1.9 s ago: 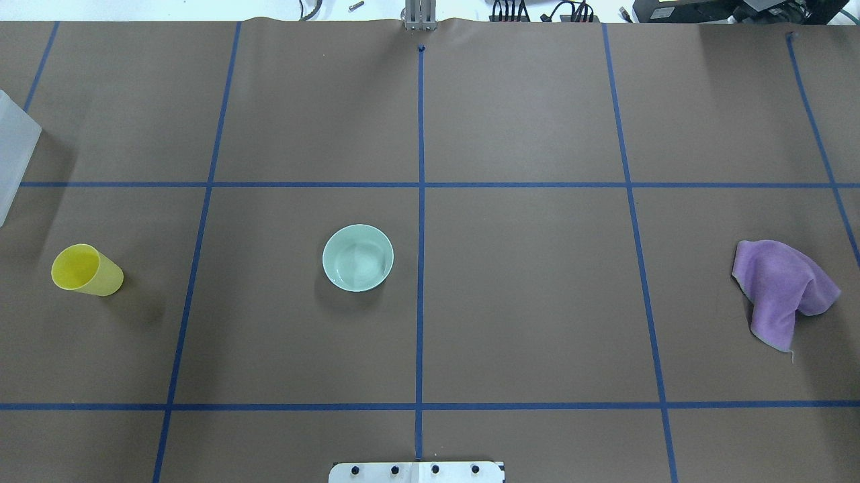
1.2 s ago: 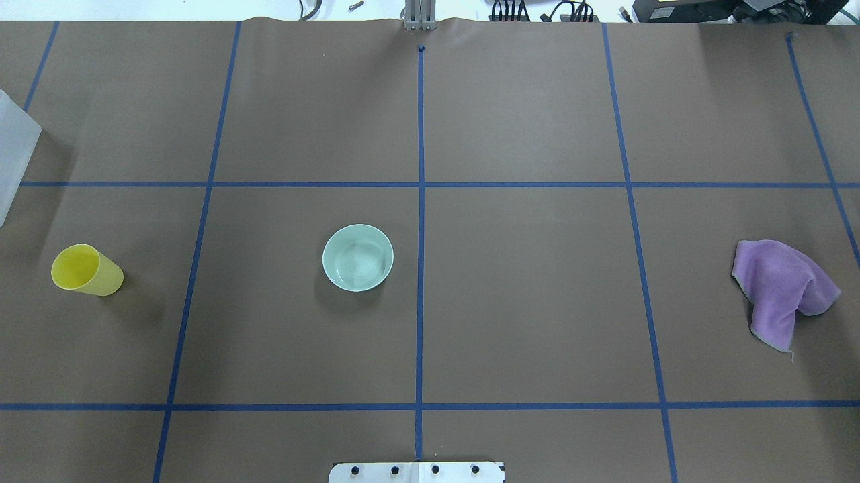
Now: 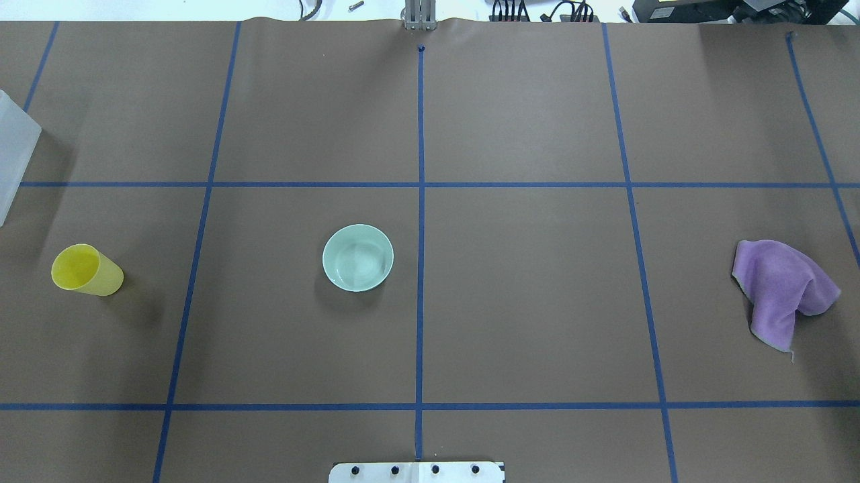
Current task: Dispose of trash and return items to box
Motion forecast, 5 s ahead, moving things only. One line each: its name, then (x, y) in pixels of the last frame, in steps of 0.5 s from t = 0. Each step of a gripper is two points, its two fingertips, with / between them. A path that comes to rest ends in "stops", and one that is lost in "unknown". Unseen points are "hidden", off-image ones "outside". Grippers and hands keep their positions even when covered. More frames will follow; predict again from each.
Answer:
yellow cup: (87, 270) (87, 270) (87, 270) (87, 270) (89, 268) (83, 262) (32, 227) hidden hidden hidden hidden
robot's left gripper: outside outside outside/(40, 235) (23, 249)/(63, 257) (50, 259)/(65, 262) (63, 259)/(63, 259) outside outside outside outside outside

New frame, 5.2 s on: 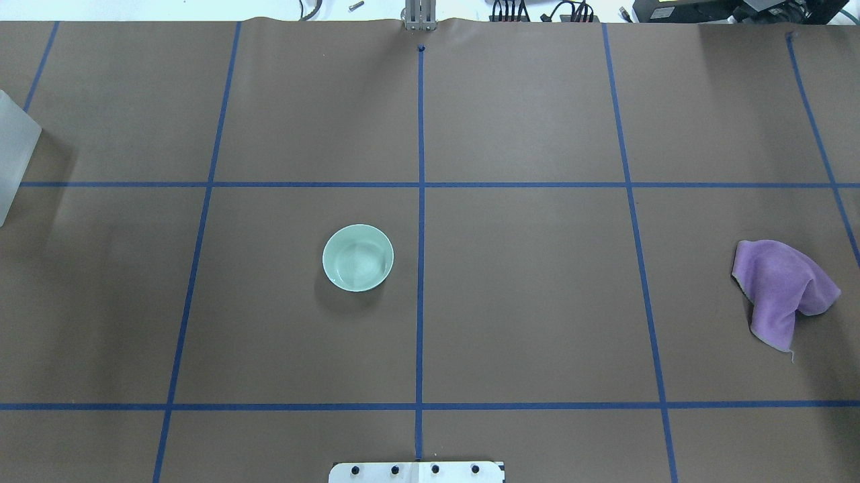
pale green bowl: (357, 258) (357, 258) (357, 258) (357, 258) (355, 260) (356, 266) (354, 255) (277, 193) (117, 144) hidden hidden
robot's left gripper: outside outside (32, 136)/(88, 134) (227, 240)/(280, 237) (287, 282)/(335, 280) (314, 281)/(338, 280) (336, 266)/(338, 266) (254, 198)/(256, 198) (70, 143)/(72, 143) outside outside

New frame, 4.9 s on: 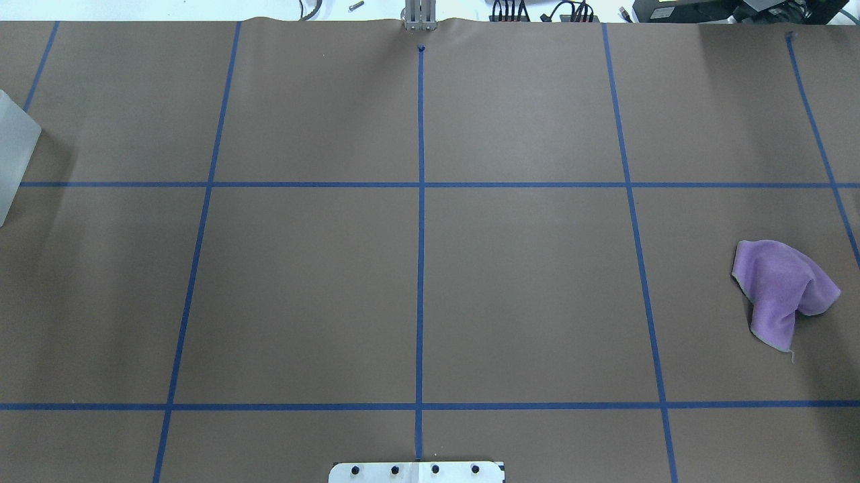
robot's right gripper: outside outside outside outside outside outside outside (800, 221)/(858, 223) (760, 238)/(810, 240) (772, 269)/(818, 271) (781, 280)/(815, 281)

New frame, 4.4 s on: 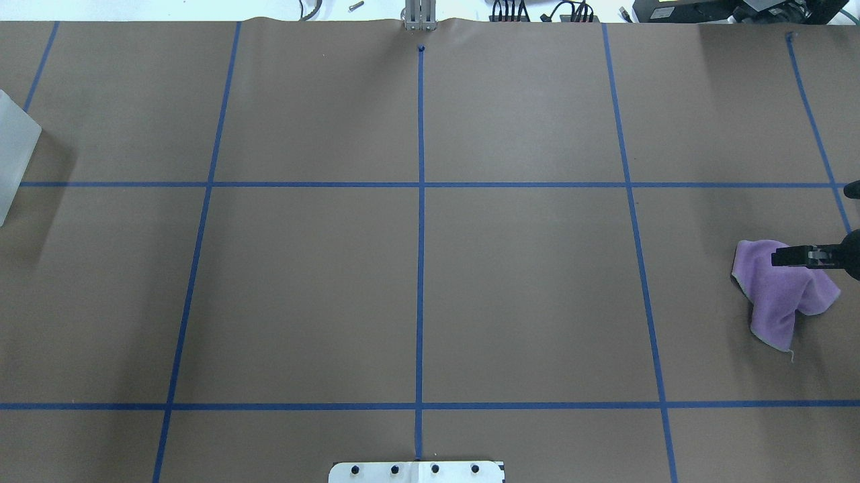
purple cloth: (782, 288) (782, 288) (782, 288) (782, 288) (776, 284) (795, 267) (838, 239) hidden hidden hidden hidden
robot's right gripper: (765, 260)/(812, 262) (779, 280)/(821, 281) (772, 274)/(806, 274) (776, 271)/(800, 272) (787, 273)/(789, 273) (809, 257)/(810, 258) outside outside outside outside outside

